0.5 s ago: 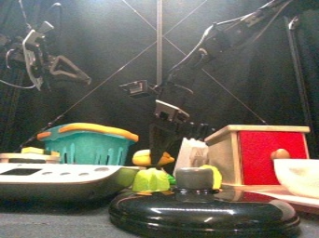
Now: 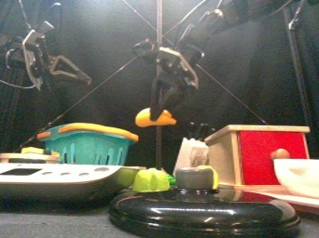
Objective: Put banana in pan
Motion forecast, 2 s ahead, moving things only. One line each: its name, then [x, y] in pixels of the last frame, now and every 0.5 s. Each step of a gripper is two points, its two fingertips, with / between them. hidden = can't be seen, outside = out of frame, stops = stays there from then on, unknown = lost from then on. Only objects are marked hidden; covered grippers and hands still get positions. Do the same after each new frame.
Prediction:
yellow toy banana: [155, 118] [216, 94] [295, 93] [313, 144] [313, 155]
right gripper: [154, 121]/[160, 118] [223, 94]/[227, 93] [315, 84]/[310, 87] outside outside

